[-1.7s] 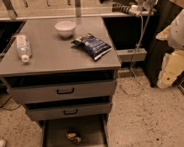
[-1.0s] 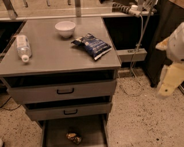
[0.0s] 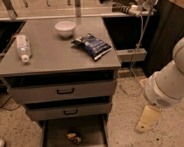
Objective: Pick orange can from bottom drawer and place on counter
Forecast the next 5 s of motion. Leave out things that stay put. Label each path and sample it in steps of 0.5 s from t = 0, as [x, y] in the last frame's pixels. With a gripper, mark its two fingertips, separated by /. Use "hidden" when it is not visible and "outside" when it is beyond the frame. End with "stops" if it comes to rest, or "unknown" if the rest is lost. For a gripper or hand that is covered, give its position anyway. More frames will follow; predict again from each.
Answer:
robot gripper with yellow fingers: [139, 132]/[139, 82] [133, 137]/[135, 88] [122, 143]/[126, 102] [113, 146]/[120, 114] [110, 146]/[116, 117] [104, 146]/[108, 122] [102, 146]/[105, 125] [99, 146]/[103, 127] [95, 146]/[100, 129] [92, 146]/[98, 130] [86, 146]/[92, 130]

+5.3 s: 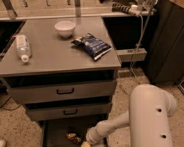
robot gripper with yellow fingers: [82, 146]/[88, 129] [80, 146]/[86, 129] [74, 146]/[81, 129] [73, 146]/[80, 129] [71, 146]/[79, 129] [71, 146]/[79, 129] [71, 146]/[80, 131] [71, 145]/[78, 132] [71, 143]/[76, 134] [71, 144]/[76, 135] [71, 145]/[76, 136]

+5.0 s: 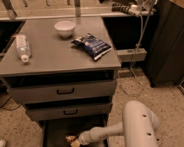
crushed orange can: [73, 141] [75, 142] [77, 144] [76, 144] [76, 144] [74, 143] [72, 142] [72, 142] [72, 141] [71, 138] [71, 136]
robot gripper with yellow fingers: [71, 145]/[76, 136] [73, 146]/[78, 138] [75, 146]/[80, 140] [74, 146]/[79, 139] [74, 146]/[78, 139] [72, 146]/[77, 138] [71, 146]/[76, 137] [70, 146]/[76, 137] [70, 146]/[75, 135] [68, 145]/[75, 131] [68, 145]/[75, 130]

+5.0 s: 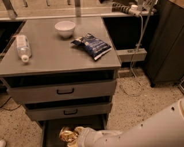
crushed orange can: [71, 136] [72, 130] [72, 119] [72, 112] [73, 102] [74, 86] [72, 64] [71, 61] [69, 54] [65, 48] [61, 46]
robot gripper with yellow fingers: [68, 145]/[75, 130] [68, 139]/[76, 124] [69, 128]/[77, 113] [69, 121]/[77, 105] [70, 111]/[78, 96] [71, 94]/[79, 79] [69, 73]/[77, 57] [68, 70]/[76, 54] [67, 62]/[74, 48] [63, 56]/[70, 42] [60, 53]/[65, 40]

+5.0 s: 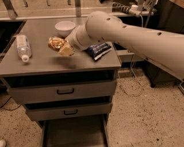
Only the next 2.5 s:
crushed orange can: [61, 46] [56, 47] [53, 49] stops
robot gripper with yellow fingers: [60, 53]/[65, 40] [54, 54]/[60, 42] [51, 56]/[57, 43] [50, 56]/[55, 44] stops

